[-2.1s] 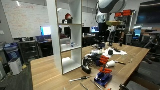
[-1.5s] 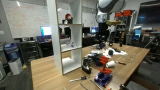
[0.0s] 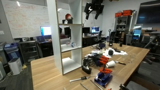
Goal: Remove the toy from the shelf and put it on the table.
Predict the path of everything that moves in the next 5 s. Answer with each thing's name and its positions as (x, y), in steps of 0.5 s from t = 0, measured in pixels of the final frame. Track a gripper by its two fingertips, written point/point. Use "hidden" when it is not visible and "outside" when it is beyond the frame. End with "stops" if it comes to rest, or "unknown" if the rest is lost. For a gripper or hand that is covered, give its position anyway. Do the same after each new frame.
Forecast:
gripper: (95, 19)/(87, 19) (84, 15)/(75, 13) (75, 16)/(66, 15) (74, 19)/(66, 18) (72, 18)/(65, 16) (71, 19)/(64, 18) (73, 19)/(66, 18) (72, 18)/(68, 17) (71, 18)/(69, 18) (72, 17)/(70, 17) (74, 14)/(73, 14)

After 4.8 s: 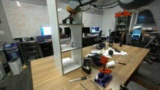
red plush radish toy with green leaves: (71, 17) (72, 18) (74, 22) (77, 33) (78, 47) (76, 59) (75, 66) (74, 72) (75, 72) (75, 73) (76, 73)
gripper: (73, 15)/(72, 15) (75, 16)/(74, 16) (77, 21)/(76, 21) (80, 30)/(78, 30) (80, 44)/(78, 44) (79, 55)/(77, 55) (78, 63)/(76, 63) (77, 69)/(76, 69) (77, 70)/(76, 70) (78, 69)/(75, 70) (81, 66)/(74, 67)

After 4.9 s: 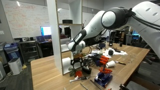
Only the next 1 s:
gripper: (81, 67)/(74, 68) (82, 55)/(75, 56) (87, 45)/(80, 46)

